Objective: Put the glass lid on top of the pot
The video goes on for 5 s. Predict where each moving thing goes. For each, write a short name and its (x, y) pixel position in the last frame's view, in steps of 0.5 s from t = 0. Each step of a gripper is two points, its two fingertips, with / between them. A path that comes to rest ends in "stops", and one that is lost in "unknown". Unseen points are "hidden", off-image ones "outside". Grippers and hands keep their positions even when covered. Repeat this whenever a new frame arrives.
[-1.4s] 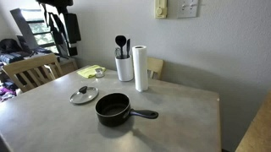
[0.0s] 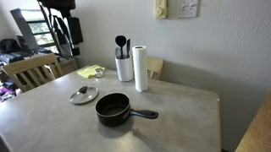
glass lid with black knob: (84, 95) (84, 95) (84, 95) (84, 95) (84, 95) (84, 95) (84, 95) (84, 94) (83, 92) (83, 90) (79, 79)
gripper: (77, 55)/(64, 45) (84, 62)/(72, 54) (88, 63)/(76, 56) (87, 69)/(77, 62) (88, 80)/(79, 74) (88, 82)/(78, 78) (87, 87)/(75, 85) (89, 90)/(79, 87) (88, 90)/(83, 89) (87, 86)/(82, 85) (83, 74)/(79, 74)

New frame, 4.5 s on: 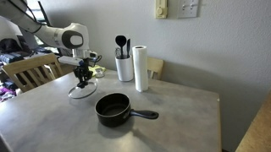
glass lid with black knob: (83, 90) (80, 79) (95, 75) (107, 83) (111, 91) (111, 99) (113, 102) (114, 105) stops
gripper: (86, 85)/(82, 84) (83, 74)/(79, 73) (97, 68)/(91, 68) (113, 76)/(106, 75) (116, 84)/(109, 83) (116, 93)/(109, 92) (117, 95)/(110, 95) (118, 98)/(111, 98) (119, 98)/(108, 97) (123, 93)/(104, 92) (121, 86)/(101, 85)

